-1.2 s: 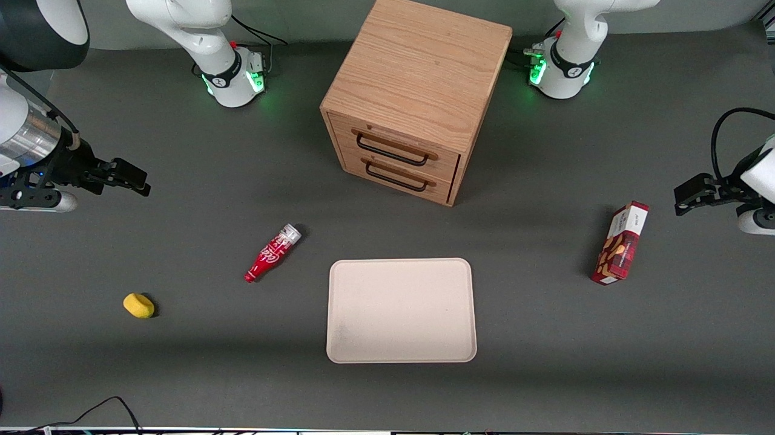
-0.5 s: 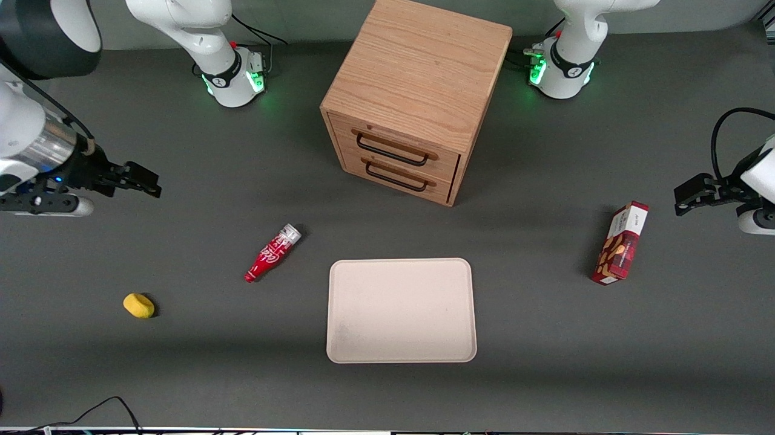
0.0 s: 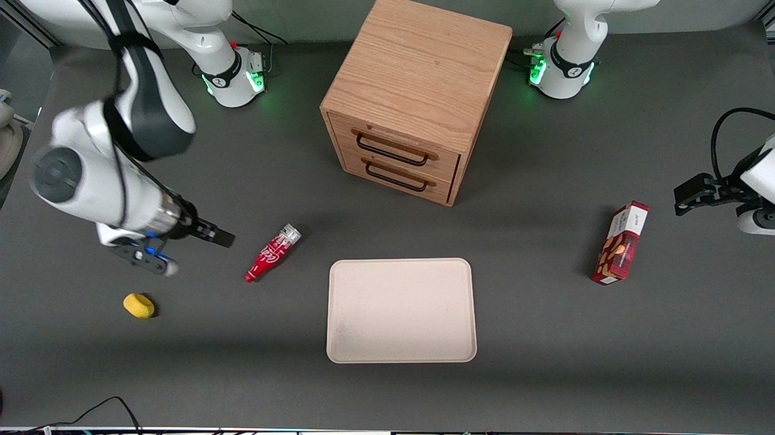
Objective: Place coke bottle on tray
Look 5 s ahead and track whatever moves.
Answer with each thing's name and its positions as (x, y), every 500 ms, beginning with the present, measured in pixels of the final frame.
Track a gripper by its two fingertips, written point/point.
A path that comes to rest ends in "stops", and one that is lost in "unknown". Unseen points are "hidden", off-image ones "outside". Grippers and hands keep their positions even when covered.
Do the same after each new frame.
red coke bottle: (274, 253) (274, 253) (274, 253) (272, 255) (268, 270) (285, 299) (317, 304) (343, 305) (346, 304) stops
gripper: (199, 226)/(231, 241) (246, 238)/(271, 259) (263, 238)/(286, 258) (271, 243)/(284, 255) (258, 260)/(272, 272) (276, 290)/(296, 296) (319, 303)/(339, 300) (334, 298)/(352, 295) (332, 300)/(352, 298) stops

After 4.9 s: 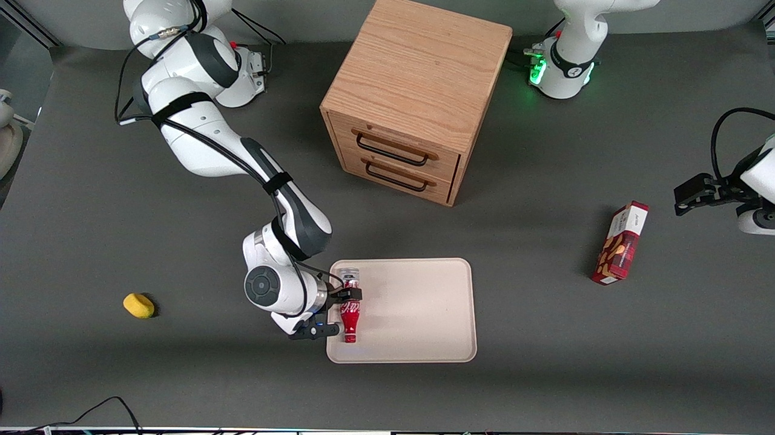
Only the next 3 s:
gripper: (326, 302)/(357, 298) (326, 303)/(357, 299) (326, 303)/(357, 299) (325, 305)/(357, 301) (245, 295)/(282, 296) (141, 221)/(182, 224) (96, 187)/(140, 188)

